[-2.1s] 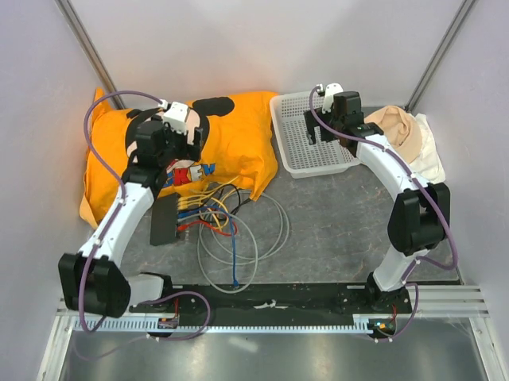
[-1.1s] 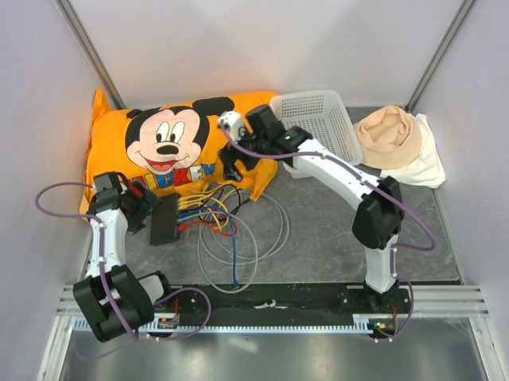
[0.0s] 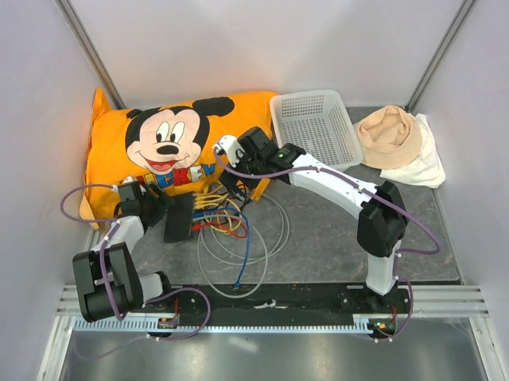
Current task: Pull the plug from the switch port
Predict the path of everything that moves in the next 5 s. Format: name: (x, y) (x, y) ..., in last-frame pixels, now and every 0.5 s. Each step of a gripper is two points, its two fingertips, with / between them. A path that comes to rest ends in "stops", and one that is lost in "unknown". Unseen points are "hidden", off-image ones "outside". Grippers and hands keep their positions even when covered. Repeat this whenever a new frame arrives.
black network switch: (179, 217) (201, 219) (209, 218) (208, 218) (217, 224) (234, 235) (241, 238) stops
yellow ethernet cable: (224, 191) (244, 191) (251, 190) (252, 190) (255, 191) (261, 193) stops
yellow ethernet cable: (222, 215) (243, 221) (251, 222) (251, 221) (256, 220) (267, 219) (272, 220) stops
red ethernet cable: (221, 229) (242, 237) (249, 238) (249, 238) (258, 235) (275, 230) (284, 229) stops
blue ethernet cable: (232, 237) (255, 245) (264, 248) (264, 248) (277, 244) (300, 234) (311, 230) (317, 234) stops
gray coiled ethernet cable: (242, 242) (250, 249) (256, 251) (256, 250) (270, 246) (295, 240) (305, 240) stops
black cable: (228, 205) (242, 209) (248, 210) (248, 210) (254, 209) (266, 209) (271, 210) stops
robot's left gripper: (162, 216)/(176, 200) (194, 215)/(208, 203) (194, 203)/(210, 189) (169, 193)/(183, 176) (173, 198)/(187, 182) (181, 201)/(195, 186) (203, 210)/(219, 200) (212, 204)/(223, 199) (213, 201)/(213, 201) (213, 205)/(213, 205) (213, 205)/(213, 205)
robot's right gripper: (232, 195)/(245, 175) (261, 189)/(276, 168) (250, 222)/(251, 208) (252, 263)/(251, 260) (278, 248)/(278, 245) (319, 233)/(319, 231) (306, 228)/(311, 200) (269, 206)/(275, 184) (248, 207)/(252, 192) (242, 220)/(243, 202) (243, 213)/(243, 198)

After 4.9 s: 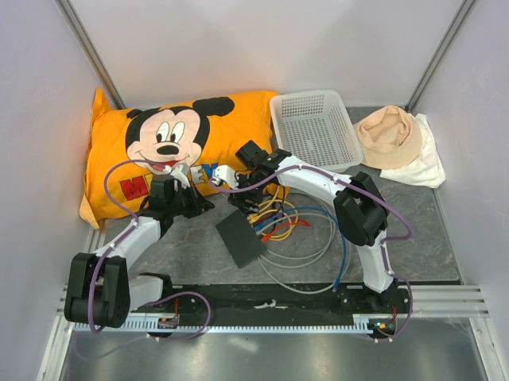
black network switch: (241, 238) (241, 238) (241, 238) (241, 238) (241, 238) (242, 237) (246, 231) stops
blue ethernet cable: (317, 234) (317, 234) (317, 234) (317, 234) (317, 234) (318, 235) (320, 242) stops
black cable: (272, 210) (272, 210) (272, 210) (272, 210) (272, 210) (273, 209) (281, 207) stops
robot's left gripper: (213, 205)/(213, 205) (214, 203)/(214, 203) (214, 203)/(214, 203) (221, 210)/(221, 210) (218, 217)/(218, 217) (220, 239)/(220, 239) (231, 200)/(231, 200) (228, 188)/(228, 188) (236, 216)/(236, 216) stops
robot's right gripper: (243, 215)/(244, 199) (241, 199)/(242, 197) (235, 165)/(235, 165) (237, 183)/(246, 168) (251, 190)/(255, 178) (250, 198)/(253, 189) (258, 203)/(263, 195) (265, 174)/(271, 167) (254, 201)/(257, 197) (260, 209)/(262, 207) (259, 209)/(261, 207)

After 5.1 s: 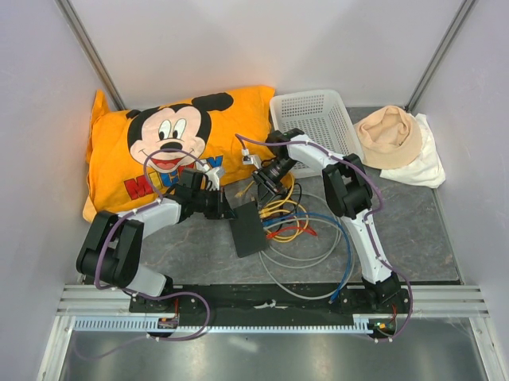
yellow ethernet cable: (268, 189) (268, 189) (268, 189) (268, 189) (270, 189) (274, 191) (279, 194) (280, 196) (279, 197) (281, 197) (287, 197)
yellow ethernet cable: (284, 221) (284, 221) (284, 220) (284, 220) (286, 221) (291, 224) (295, 227) (294, 230) stops
red ethernet cable: (291, 230) (291, 230) (291, 230) (291, 230) (293, 231) (297, 234) (300, 238) (299, 241) (295, 243) (293, 245) (292, 248)
blue ethernet cable: (321, 244) (321, 244) (320, 244) (320, 244) (322, 246) (324, 252) (326, 258) (325, 263) (322, 265) (320, 266) (314, 270)
gray coiled ethernet cable: (306, 247) (306, 247) (306, 247) (306, 247) (308, 248) (310, 250) (311, 253) (311, 254) (309, 255) (307, 255) (306, 257)
black cable: (284, 206) (284, 206) (284, 206) (284, 206) (286, 207) (292, 209) (297, 211) (297, 213) (295, 214) (296, 215) (301, 217)
robot's left gripper: (237, 216)/(237, 216) (237, 217)/(237, 217) (238, 216)/(238, 216) (239, 216)/(239, 216) (244, 218)/(244, 218) (246, 215)/(246, 215) (254, 214)/(254, 214) (263, 244)/(263, 244) (274, 245)/(274, 245) (271, 241)/(271, 241) (269, 238)/(269, 238)
robot's right gripper: (259, 209)/(261, 207) (258, 209)/(260, 208) (255, 208)/(259, 207) (256, 208)/(256, 208) (262, 207)/(262, 207) (268, 211)/(268, 211) (271, 214)/(271, 214) (269, 220)/(269, 220) (264, 221)/(264, 221) (264, 217)/(264, 217) (271, 214)/(271, 214)

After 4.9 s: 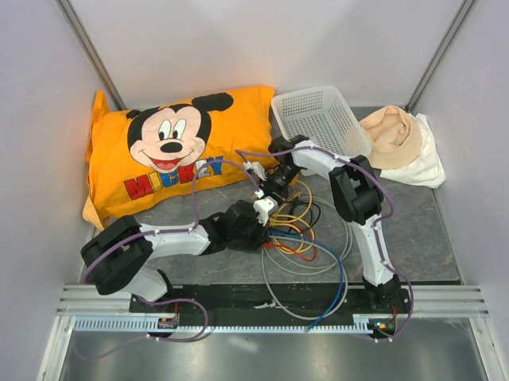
black network switch: (247, 227) (248, 224) (246, 222) (238, 218) stops
red ethernet cable: (293, 247) (290, 251) (289, 251) (283, 243) stops
blue ethernet cable: (316, 268) (311, 274) (305, 271) (297, 263) stops
gray coiled ethernet cable: (306, 256) (304, 260) (301, 260) (297, 256) stops
robot's left gripper: (269, 239)/(269, 239) (267, 239)/(267, 239) (265, 238)/(265, 238) (255, 229)/(255, 229) (252, 214)/(252, 214) (238, 203)/(245, 204) (225, 219)/(229, 219) (229, 217)/(229, 217) stops
robot's right gripper: (270, 214)/(270, 214) (278, 220)/(278, 220) (283, 221)/(283, 221) (304, 191)/(304, 191) (294, 178)/(305, 165) (268, 196)/(276, 189) (258, 208)/(265, 205) (255, 209)/(261, 208) stops

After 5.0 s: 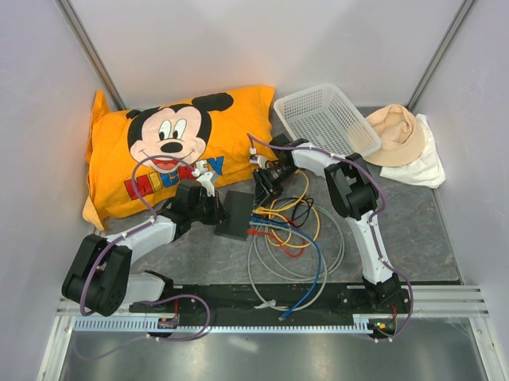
black network switch: (235, 216) (236, 215) (239, 215) (245, 215) (245, 216) (249, 219) (254, 218) stops
yellow ethernet cable: (287, 190) (287, 190) (288, 191) (292, 191) (292, 191) (295, 193) (302, 191) (314, 186) (326, 187) (334, 187) (335, 187)
yellow ethernet cable: (292, 223) (292, 223) (293, 224) (297, 227) (297, 227) (302, 230) (306, 232) stops
red ethernet cable: (281, 240) (281, 240) (284, 241) (291, 242) (291, 242) (295, 244) stops
blue ethernet cable: (295, 260) (295, 260) (297, 261) (301, 261) (301, 261) (304, 264) stops
gray coiled ethernet cable: (295, 255) (295, 255) (296, 256) (300, 260) (300, 260) (303, 264) stops
black cable: (293, 212) (293, 212) (296, 213) (303, 217) (303, 217) (307, 220) stops
robot's left gripper: (229, 216)/(229, 216) (230, 216)/(230, 216) (230, 215)/(230, 215) (230, 213)/(230, 213) (238, 213)/(238, 213) (243, 214)/(243, 214) (242, 209)/(242, 209) (239, 211)/(239, 211) (230, 218)/(230, 218) (225, 195)/(225, 195) (230, 188)/(230, 188)
robot's right gripper: (255, 207)/(260, 207) (256, 207)/(257, 207) (262, 207)/(262, 207) (268, 209)/(268, 209) (268, 210)/(268, 210) (273, 212)/(273, 212) (292, 210)/(292, 210) (306, 197)/(306, 197) (317, 186)/(318, 184) (289, 186)/(299, 174) (276, 193)/(281, 189)

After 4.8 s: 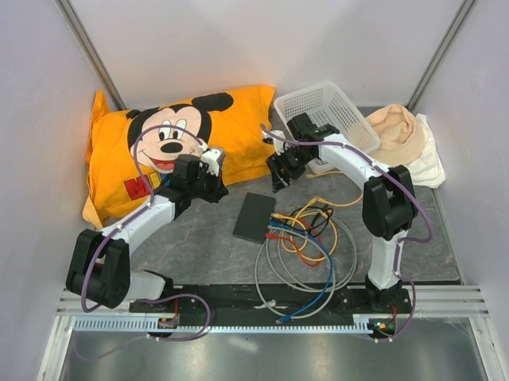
robot's left gripper: (228, 192)/(228, 192) (230, 194)/(230, 194) (227, 203)/(227, 203) (235, 214)/(235, 214) (244, 218)/(244, 218) (244, 216)/(244, 216) (244, 216)/(244, 216) (244, 216)/(244, 216) (243, 214)/(243, 214) (244, 211)/(244, 211) (243, 209)/(243, 209)
robot's right gripper: (274, 190)/(284, 181) (282, 197)/(282, 197) (269, 203)/(269, 203) (274, 215)/(279, 212) (271, 221)/(274, 220) (265, 219)/(269, 219) (266, 219)/(269, 220) (266, 219)/(267, 219) (267, 220)/(268, 220) (272, 223)/(273, 223) (283, 210)/(283, 210)

